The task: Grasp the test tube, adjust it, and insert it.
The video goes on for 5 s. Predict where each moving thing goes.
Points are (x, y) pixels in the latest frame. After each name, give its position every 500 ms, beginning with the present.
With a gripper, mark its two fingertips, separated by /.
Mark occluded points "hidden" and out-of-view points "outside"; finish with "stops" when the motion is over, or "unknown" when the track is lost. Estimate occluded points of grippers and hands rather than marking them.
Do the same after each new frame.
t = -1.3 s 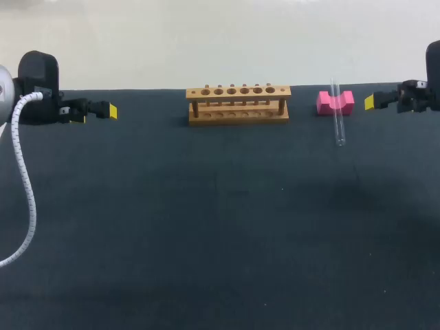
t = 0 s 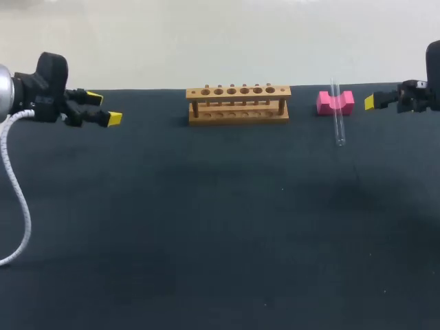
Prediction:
robot's left gripper: (97, 103)/(117, 120) (112, 95)/(121, 117) (131, 94)/(136, 116) stops
robot's right gripper: (368, 107)/(399, 110) (368, 107)/(399, 110) (368, 107)/(399, 110) (368, 107)/(399, 110) (368, 107)/(399, 110) (348, 104)/(384, 101) (331, 110)/(369, 107) (320, 112)/(360, 107) stops

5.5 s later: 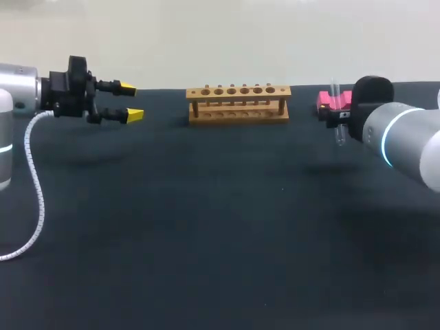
clear glass test tube: (338, 112) (338, 112) (338, 112) (338, 112) (338, 112) (337, 112) (337, 110) (330, 108) (312, 106) (291, 106) (273, 106)
robot's right gripper: (324, 112)/(361, 110) (322, 115)/(358, 113) (323, 117)/(358, 116) (325, 117)/(354, 116) (330, 117)/(347, 116) (332, 118)/(346, 118) (335, 116)/(343, 116) (332, 112)/(340, 112) (315, 109)/(324, 109) (284, 111)/(293, 112) (268, 110)/(277, 110)

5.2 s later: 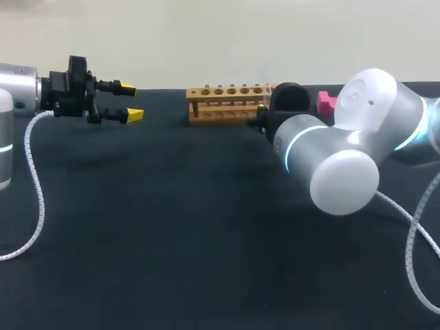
clear glass test tube: (269, 105) (261, 101) (260, 99) (259, 98) (258, 98) (256, 100) (257, 98) (263, 95) (274, 92) (288, 93) (296, 92)
robot's right gripper: (263, 110)/(272, 110) (256, 107)/(264, 107) (255, 107)/(263, 107) (253, 108)/(261, 108) (251, 111)/(259, 111) (249, 114)/(257, 114) (249, 115)/(257, 115) (254, 110)/(262, 111) (266, 106)/(274, 107) (279, 109)/(289, 110) (287, 108)/(296, 108)

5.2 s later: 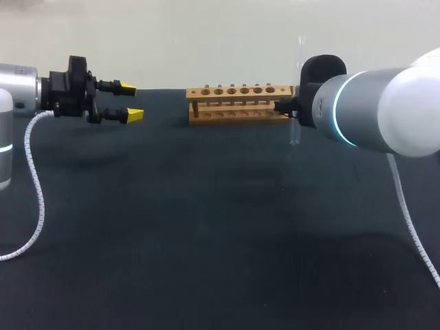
clear glass test tube: (298, 91) (298, 91) (298, 94) (298, 98) (298, 99) (293, 98) (281, 101) (270, 104) stops
robot's right gripper: (288, 108)/(297, 108) (288, 108)/(297, 108) (288, 108)/(298, 108) (288, 108)/(298, 108) (288, 108)/(298, 108) (288, 109)/(297, 109) (275, 110)/(284, 110) (264, 116)/(273, 116) (262, 115)/(270, 115) (262, 119)/(270, 119) (261, 122)/(269, 122)

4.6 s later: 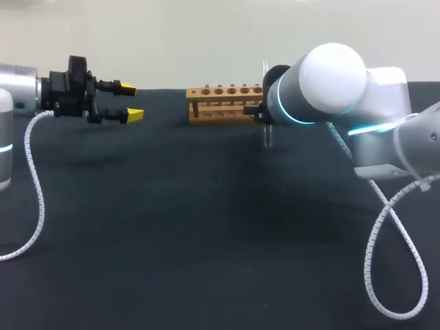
clear glass test tube: (268, 105) (268, 105) (270, 100) (276, 97) (282, 94) (285, 92) (282, 83) (278, 70) (274, 61) (272, 54) (269, 50)
robot's right gripper: (261, 120)/(269, 120) (261, 122)/(269, 122) (262, 116)/(270, 116) (271, 110)/(280, 111) (275, 111)/(284, 112) (275, 110)/(284, 111) (275, 98)/(284, 99) (268, 85)/(277, 86) (266, 70)/(275, 71) (263, 61)/(272, 62) (264, 53)/(273, 53)

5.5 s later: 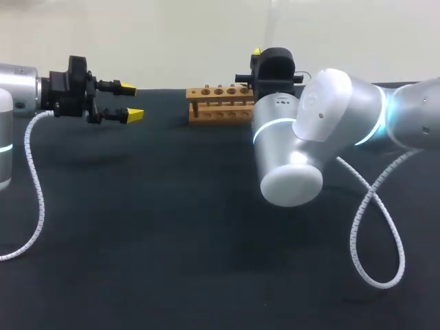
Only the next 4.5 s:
clear glass test tube: (266, 47) (264, 51) (262, 56) (261, 63) (261, 69) (262, 73) (259, 75) stops
robot's right gripper: (260, 53)/(269, 53) (256, 57)/(265, 57) (257, 60)/(265, 60) (255, 69)/(263, 69) (255, 74)/(263, 74) (253, 77)/(266, 77) (248, 71)/(263, 71) (251, 70)/(264, 71) (255, 70)/(269, 71) (245, 73)/(281, 74)

